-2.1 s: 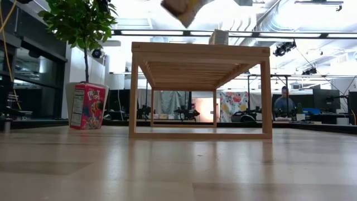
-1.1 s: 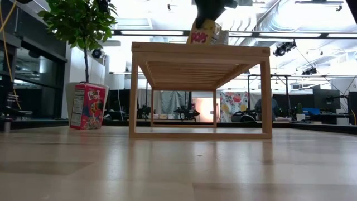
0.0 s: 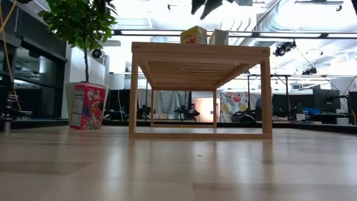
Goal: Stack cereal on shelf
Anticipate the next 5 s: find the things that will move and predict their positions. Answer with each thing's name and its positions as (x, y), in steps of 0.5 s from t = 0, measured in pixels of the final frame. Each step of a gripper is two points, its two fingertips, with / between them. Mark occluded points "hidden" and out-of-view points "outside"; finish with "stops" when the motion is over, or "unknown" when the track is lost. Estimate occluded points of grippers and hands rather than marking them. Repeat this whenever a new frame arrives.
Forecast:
robot's left gripper: outside (155, 16)/(155, 15) (169, 34)/(169, 34) (182, 31)/(182, 31) (180, 38)/(180, 38) (180, 40)/(180, 40) (187, 46)/(187, 46) (186, 44)/(186, 44) (186, 43)/(186, 43) (179, 33)/(179, 33) (153, 11)/(153, 11)
robot's right gripper: (192, 17)/(201, 20) (225, 2)/(228, 4) (249, 42)/(250, 42) (244, 50)/(244, 50) (230, 59)/(230, 59) (227, 55)/(227, 55) (226, 54)/(226, 54) (225, 53)/(225, 53) (224, 51)/(224, 51) (229, 44)/(229, 44) (241, 36)/(241, 36)

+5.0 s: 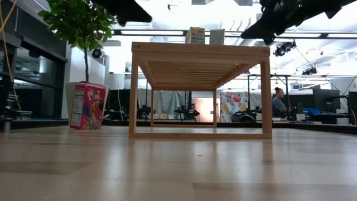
red Froot Loops cereal box: (88, 106) (88, 106) (88, 106) (88, 106) (88, 106) (88, 106) (88, 106) (88, 106) (88, 106) (89, 105) (95, 90)
robot's left gripper: (153, 11)/(153, 11) (118, 27)/(119, 19) (81, 55)/(90, 50) (82, 64)/(93, 64) (86, 70)/(97, 69) (90, 66)/(100, 66) (85, 71)/(97, 71) (80, 70)/(94, 71) (78, 76)/(93, 77) (79, 86)/(94, 87) (94, 74)/(100, 73)

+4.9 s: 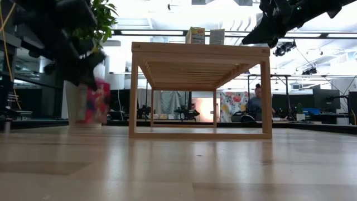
red Froot Loops cereal box: (93, 101) (106, 44) (163, 13) (205, 12) (220, 21) (223, 23) (226, 22) (229, 23) (232, 24) (238, 25) (235, 30)
robot's left gripper: (88, 82)/(95, 82) (100, 28)/(105, 24) outside outside (213, 11)/(217, 6) (214, 10)/(217, 4) (217, 5)/outside (216, 6)/outside outside outside outside
robot's right gripper: (242, 42)/(242, 42) (241, 40)/(241, 40) (235, 11)/(235, 11) outside (246, 5)/(242, 17) (237, 19)/(233, 27) (233, 17)/(226, 27) (231, 21)/(227, 26) (239, 16)/(237, 20) (238, 25)/(242, 28) (231, 35)/(237, 38)

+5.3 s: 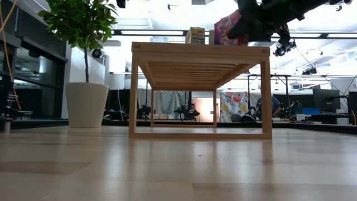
robot's right gripper: (229, 36)/(235, 40) (226, 35)/(234, 40) (226, 29)/(236, 35) (245, 27)/(249, 38) outside/(326, 10) outside outside outside outside outside outside

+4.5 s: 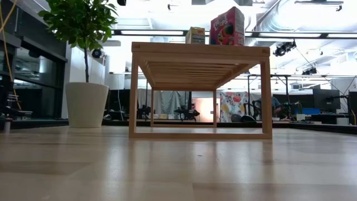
red Froot Loops cereal box: hidden hidden hidden hidden hidden (233, 4) (220, 13) (214, 16) (208, 21) (201, 27) (199, 28)
robot's right gripper: outside outside outside outside outside outside outside outside/(214, 6) (204, 8)/(206, 15) (197, 4)/(199, 11) outside

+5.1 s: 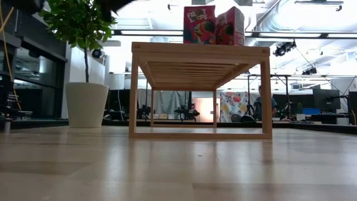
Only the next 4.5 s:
robot's left gripper: outside (182, 2)/(182, 2) (195, 32)/(195, 32) (189, 41)/(189, 41) (192, 39)/(192, 39) (193, 38)/(193, 38) (194, 36)/(194, 36) outside outside (106, 5)/(106, 5)
robot's right gripper: outside (258, 10)/(258, 10) (257, 9)/(257, 9) (258, 9)/(258, 9) (252, 42)/(252, 42) (241, 43)/(241, 43) (237, 35)/(237, 35) (248, 43)/(248, 43) (247, 39)/(247, 39) (255, 32)/(255, 32)

